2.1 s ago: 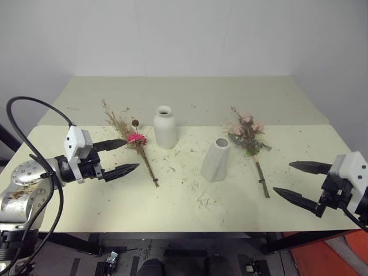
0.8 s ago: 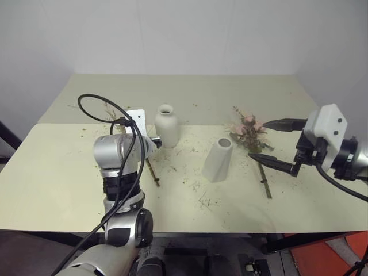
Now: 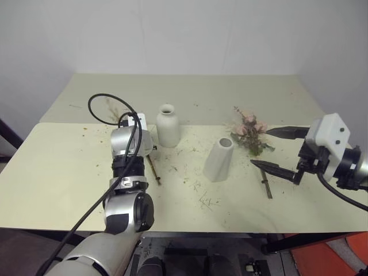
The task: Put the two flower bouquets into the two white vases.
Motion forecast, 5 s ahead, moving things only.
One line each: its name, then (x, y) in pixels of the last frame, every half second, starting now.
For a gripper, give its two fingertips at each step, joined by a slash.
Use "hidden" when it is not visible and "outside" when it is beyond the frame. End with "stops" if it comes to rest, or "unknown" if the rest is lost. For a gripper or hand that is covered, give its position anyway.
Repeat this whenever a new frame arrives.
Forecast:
bouquet with magenta flowers: (134, 138) (115, 106) (80, 27) (93, 29) (124, 30) (145, 38) (159, 53) (171, 63) (172, 67) (172, 72) (171, 73)
left gripper: (137, 147)/(142, 148) (122, 117)/(126, 118) (95, 37)/(99, 39) (113, 36)/(116, 36) (139, 41)/(143, 42) (157, 55)/(161, 55) (164, 76)/(168, 79) (161, 78)/(175, 87) (153, 89)/(165, 106) (145, 100)/(154, 126) (157, 116)/(160, 148)
right gripper: (265, 132)/(250, 160) (265, 135)/(249, 163) (265, 137)/(249, 164) (268, 146)/(248, 172) (275, 145)/(253, 171) (277, 145)/(254, 170) (280, 142)/(256, 168) (282, 135)/(258, 162) (282, 136)/(259, 158) (282, 137)/(261, 154) (268, 145)/(249, 157)

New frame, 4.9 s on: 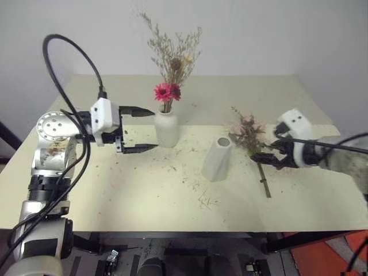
bouquet with pale pink roses: (251, 140) (250, 140) (252, 136) (305, 28) (274, 34) (260, 39) (257, 38) (256, 41) (255, 49) (246, 54) (235, 68)
left gripper: (155, 113)/(159, 145) (162, 128)/(163, 160) (160, 131)/(163, 162) (160, 128)/(163, 159) (158, 128)/(161, 158) (154, 129)/(158, 159) stops
right gripper: (270, 144)/(250, 157) (258, 145)/(246, 159) (259, 144)/(255, 148) (296, 50)/(289, 49) (261, 63)/(255, 63) (246, 77)/(239, 78) (243, 76)/(237, 76) (243, 77)/(237, 78) (241, 86)/(235, 86) (233, 95)/(227, 96) (227, 110)/(221, 111)

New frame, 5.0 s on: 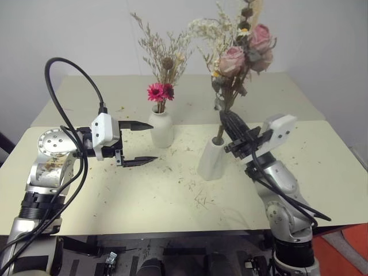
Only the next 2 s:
bouquet with pale pink roses: (235, 68) (235, 82) (232, 93) (233, 98) (234, 101)
left gripper: (154, 127)/(159, 157) (154, 127)/(158, 157) (146, 127)/(152, 157) (135, 128)/(142, 158) (127, 129)/(135, 159)
right gripper: (227, 110)/(221, 111) (230, 121)/(211, 129) (251, 132)/(228, 146) (286, 138)/(265, 158) (306, 141)/(286, 166)

